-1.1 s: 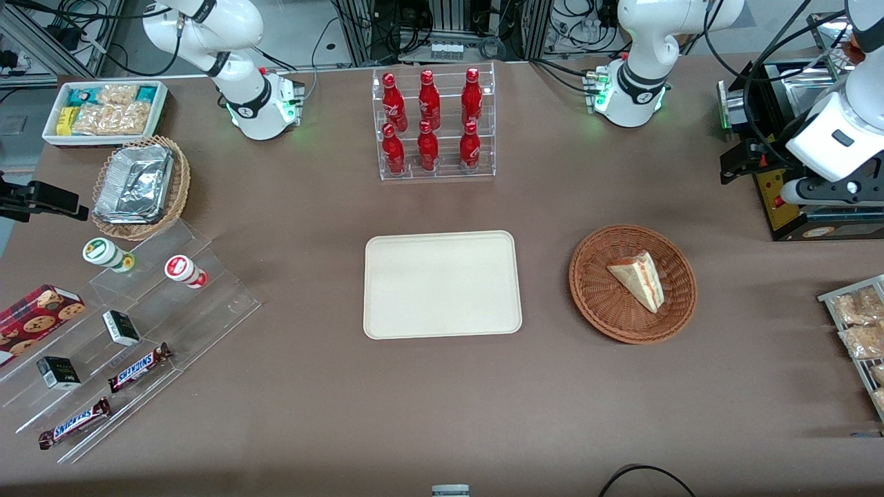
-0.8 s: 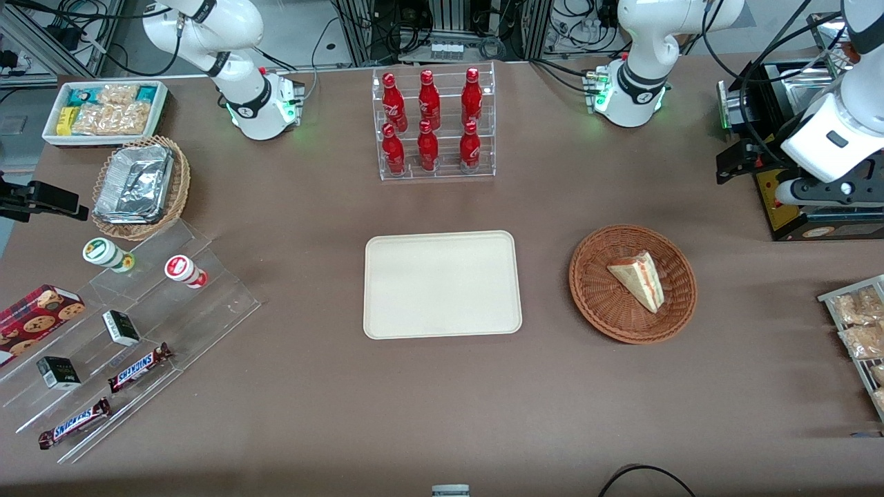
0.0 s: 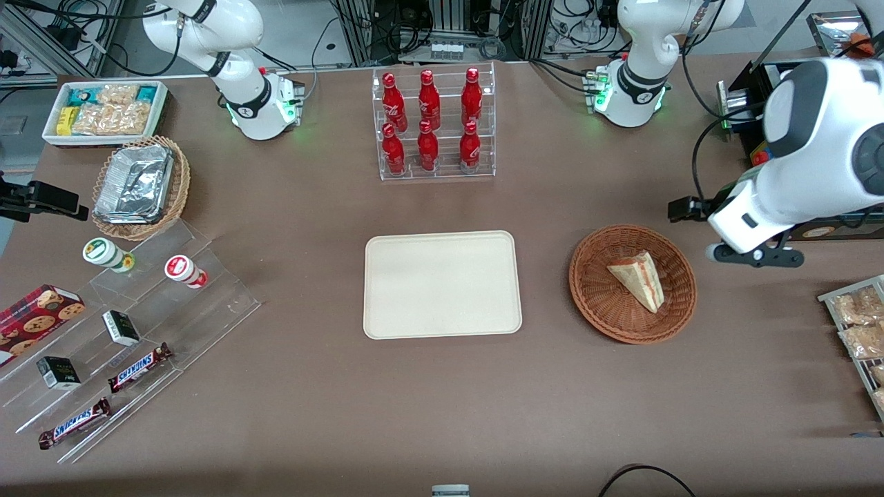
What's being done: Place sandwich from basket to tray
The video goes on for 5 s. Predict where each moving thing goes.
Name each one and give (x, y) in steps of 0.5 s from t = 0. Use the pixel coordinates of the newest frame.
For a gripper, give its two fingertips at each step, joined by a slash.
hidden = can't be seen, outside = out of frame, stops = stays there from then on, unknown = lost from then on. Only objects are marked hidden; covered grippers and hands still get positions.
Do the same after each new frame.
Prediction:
triangular sandwich: (638, 280) (638, 280) (638, 280) (638, 280) (638, 280) (638, 280) (638, 280) (638, 280) (635, 276) (595, 275) (517, 278)
gripper: (673, 219)/(721, 222) (653, 246)/(697, 248) (650, 260)/(689, 250) (650, 275)/(679, 252) (640, 273)/(666, 248) (635, 274)/(659, 250) (629, 280)/(651, 255) (633, 275)/(642, 264) (634, 264)/(639, 260) (597, 261)/(603, 257) (518, 257)/(525, 256)

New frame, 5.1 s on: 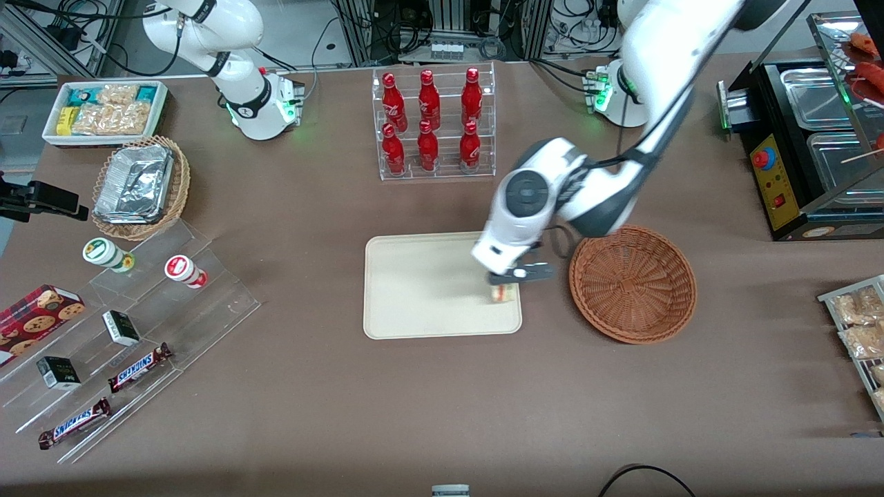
triangular sandwich: (500, 279) (481, 281) (461, 283) (442, 286) stops
gripper: (502, 256)/(508, 255) (453, 258)/(460, 257) (446, 274)/(452, 272) (436, 271)/(442, 269) (431, 277)/(446, 273) (421, 280)/(458, 270) (445, 283)/(484, 267) (531, 290)/(572, 273) (605, 271)/(652, 258) (668, 259)/(720, 253) (681, 259)/(734, 251)

